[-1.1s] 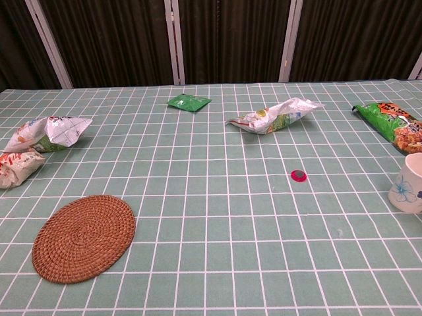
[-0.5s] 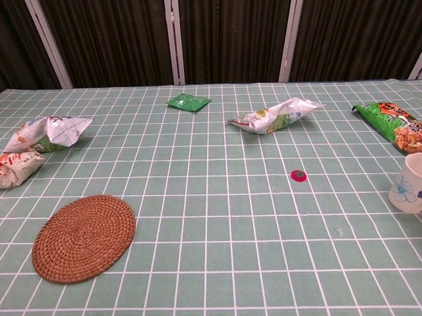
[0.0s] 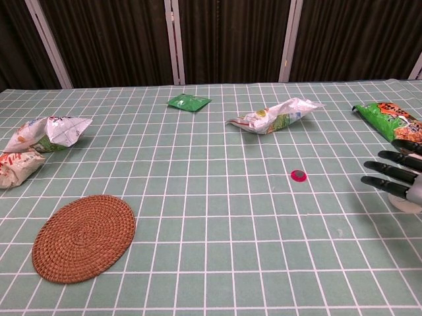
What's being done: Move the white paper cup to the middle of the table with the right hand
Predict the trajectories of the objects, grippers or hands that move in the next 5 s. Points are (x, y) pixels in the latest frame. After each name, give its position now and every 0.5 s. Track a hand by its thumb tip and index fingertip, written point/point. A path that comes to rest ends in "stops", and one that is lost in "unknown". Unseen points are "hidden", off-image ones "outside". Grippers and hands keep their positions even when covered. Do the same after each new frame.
white floral paper cup: (411, 184) (412, 184) (408, 181) (371, 176) (335, 188) (310, 210) (315, 224) (312, 221) (311, 221) (311, 221) hidden
right robot hand: (421, 221)/(361, 179) (421, 211)/(354, 178) (421, 202)/(371, 176) (382, 193)/(343, 172) (345, 206)/(300, 172) (328, 235)/(265, 178) (340, 254)/(256, 198) (351, 282)/(253, 246) (334, 257)/(248, 237) (322, 252)/(243, 235) (316, 242)/(252, 229)

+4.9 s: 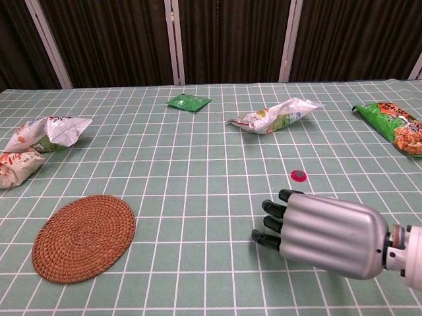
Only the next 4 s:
white floral paper cup: hidden (309, 201) (303, 145) (301, 146) (295, 143) (297, 147) (313, 158) (306, 160) (306, 160)
right robot hand: (318, 247)/(253, 234) (307, 224)/(247, 207) (288, 157)/(262, 113) (286, 151)/(274, 111) (280, 148)/(270, 108) (282, 152)/(271, 113) (286, 163)/(272, 114) (288, 169)/(269, 116) (320, 126)/(301, 61)

